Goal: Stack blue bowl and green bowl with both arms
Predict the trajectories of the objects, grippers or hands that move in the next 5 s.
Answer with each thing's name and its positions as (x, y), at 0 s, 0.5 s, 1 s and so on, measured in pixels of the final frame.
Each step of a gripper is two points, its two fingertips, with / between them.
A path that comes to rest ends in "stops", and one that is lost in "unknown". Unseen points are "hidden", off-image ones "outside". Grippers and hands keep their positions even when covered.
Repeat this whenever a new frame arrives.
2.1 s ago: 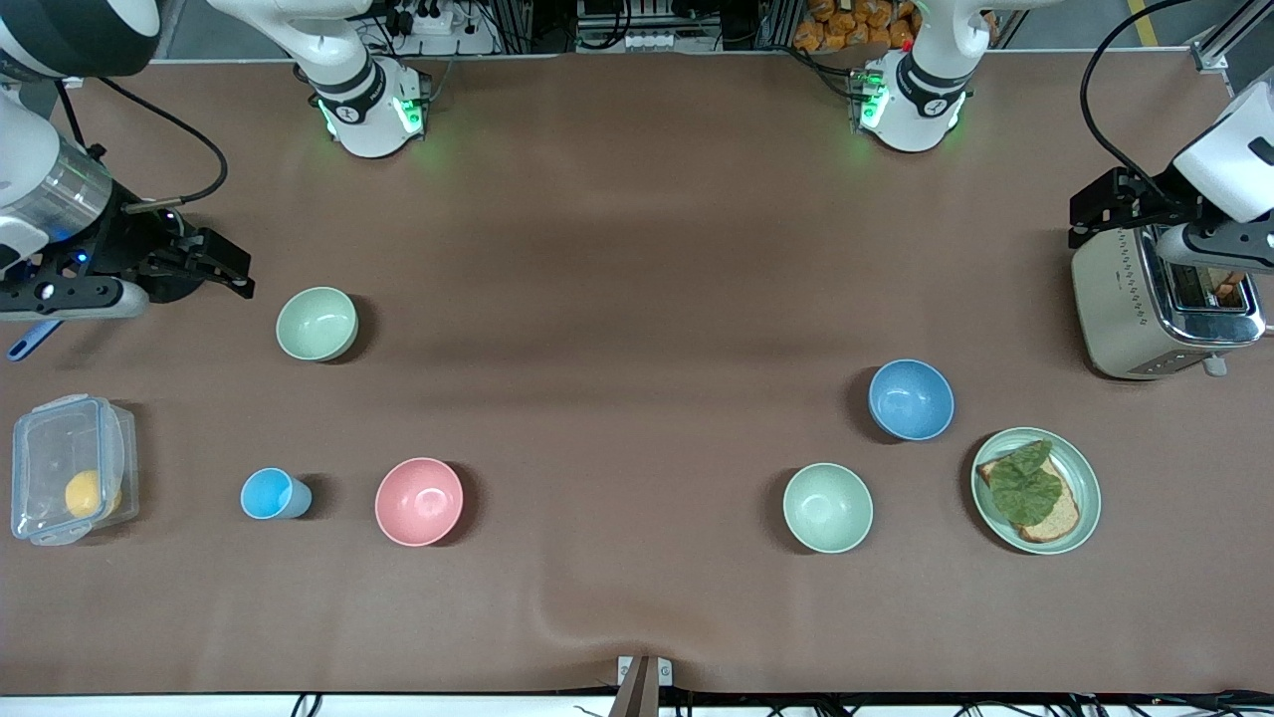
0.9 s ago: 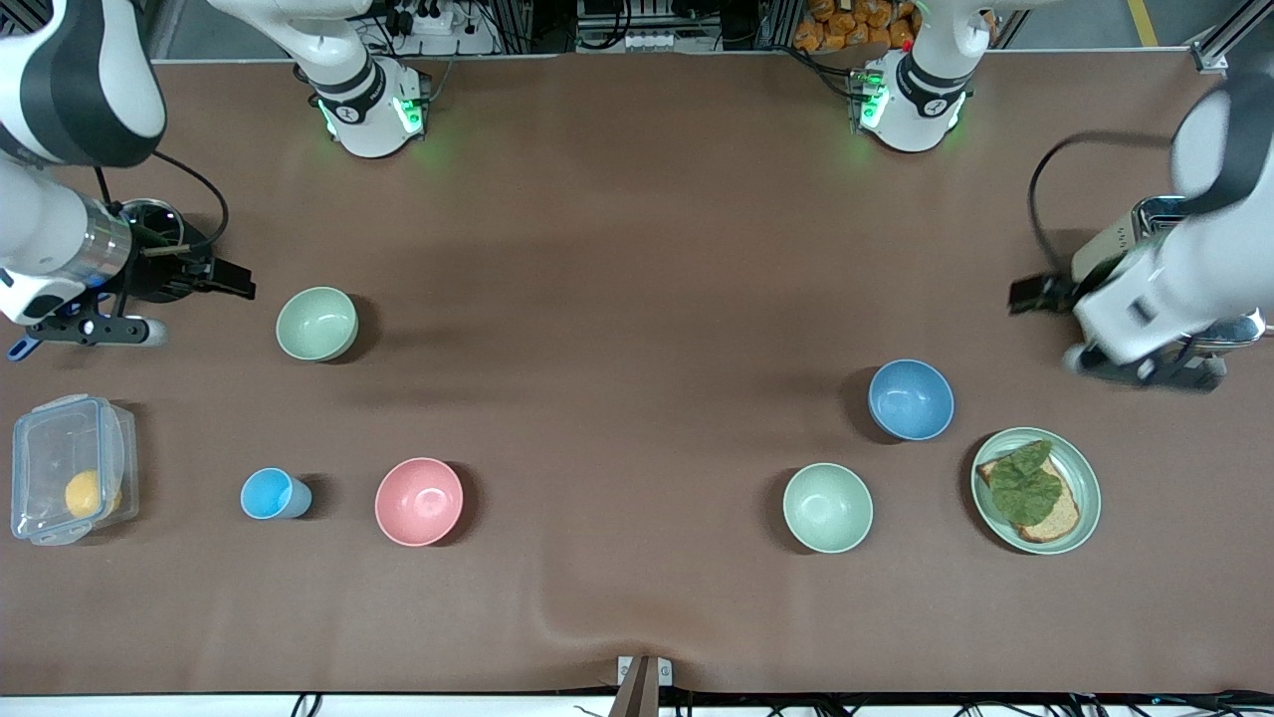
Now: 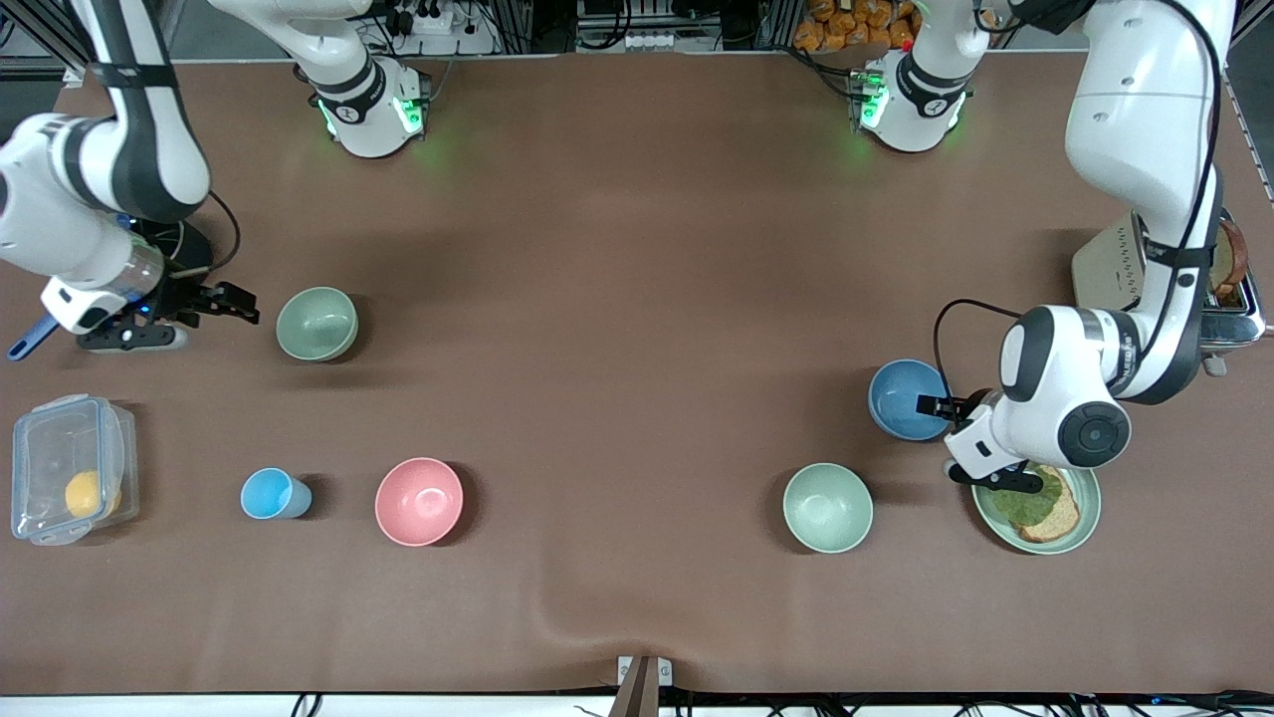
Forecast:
green bowl: (316, 323) (316, 323) (316, 323) (320, 334) (338, 319) (427, 320) (517, 321) (595, 323) (638, 325) (653, 317) (652, 317)
blue bowl: (910, 400) (910, 400) (906, 410) (923, 424) (875, 411) (861, 409) (848, 408) (799, 393) (774, 388) (765, 384) (742, 373)
robot's left gripper: (926, 406)/(981, 413) (916, 409)/(963, 411) (925, 418)/(935, 417) (955, 424)/(959, 424) (907, 409)/(911, 409) (869, 406)/(872, 405) (878, 405)/(881, 404) (819, 388)/(823, 387) (807, 386)/(811, 386) (804, 385)/(807, 385) (783, 375)/(786, 374)
robot's right gripper: (198, 322)/(253, 318) (233, 328)/(281, 325) (263, 337)/(296, 335) (282, 340)/(285, 340) (300, 323)/(303, 323) (379, 320)/(381, 320) (480, 310)/(482, 310) (562, 308)/(565, 309) (605, 309)/(607, 310) (616, 296)/(624, 300) (597, 298)/(634, 321)

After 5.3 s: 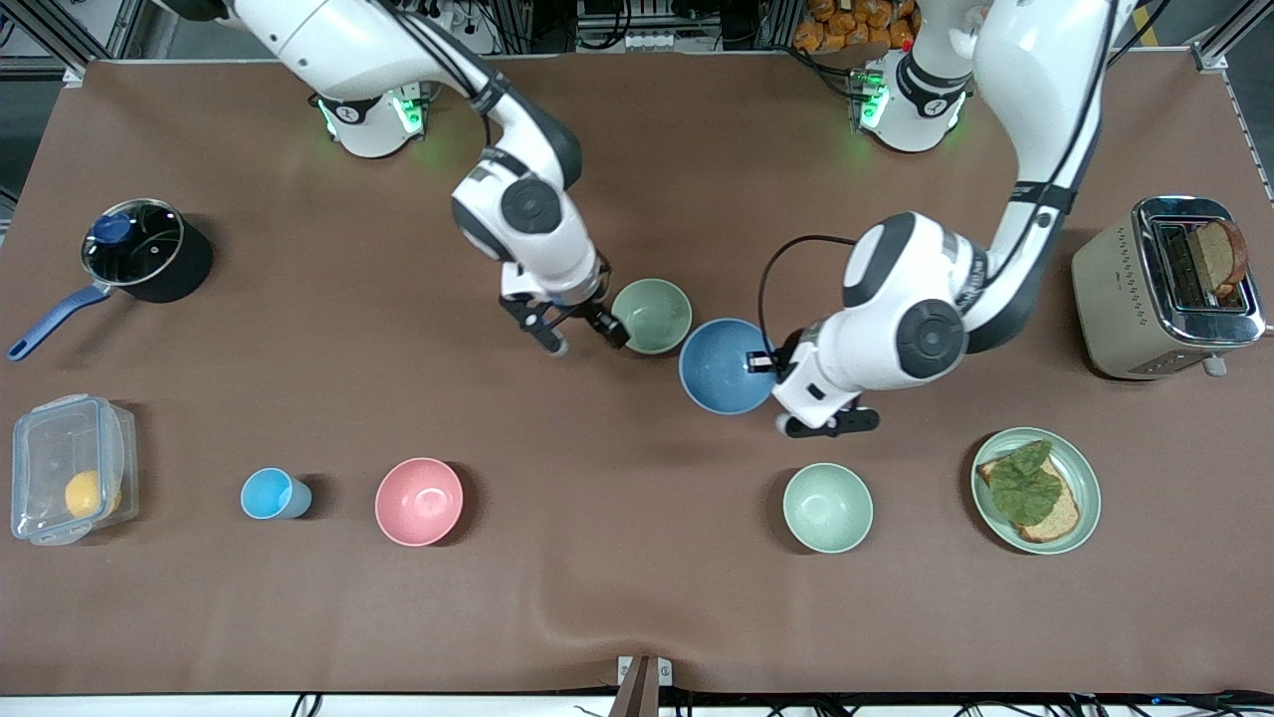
blue bowl: (727, 366) (681, 336) (655, 319) stops
robot's left gripper: (761, 365)/(764, 364) (710, 335)/(713, 335) (692, 313)/(695, 313) (686, 313)/(690, 312) (677, 309)/(682, 309) (663, 323)/(705, 320) (768, 409)/(827, 394) (863, 417)/(930, 405) (933, 371)/(1008, 365) (1001, 329)/(1083, 328) (1039, 268)/(1125, 266)
robot's right gripper: (578, 309)/(614, 342) (563, 314)/(582, 361) (578, 324)/(587, 374) (582, 326)/(589, 375) (583, 326)/(590, 375) (583, 326)/(590, 375) (551, 307)/(568, 356) (438, 303)/(473, 347) (294, 294)/(346, 324) (228, 289)/(291, 309) (146, 272)/(223, 280)

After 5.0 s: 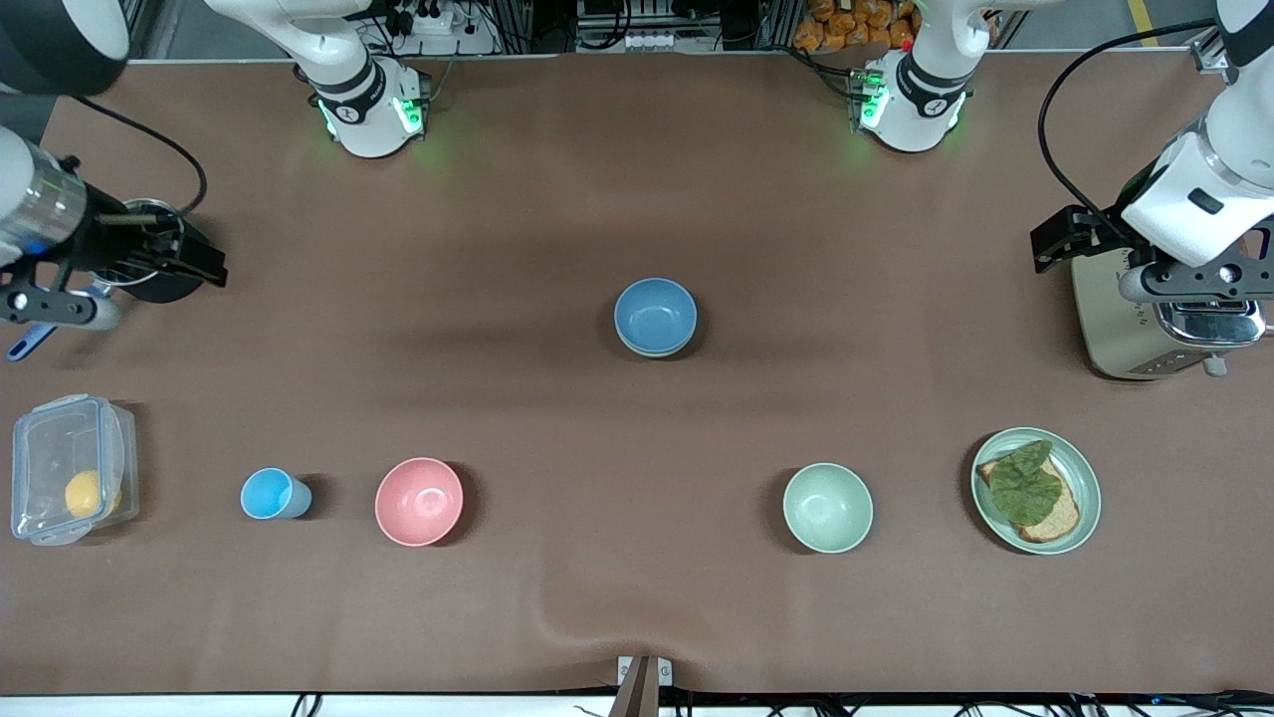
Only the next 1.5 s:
robot's right gripper: (143, 272)/(221, 278) (93, 271)/(177, 270) stops

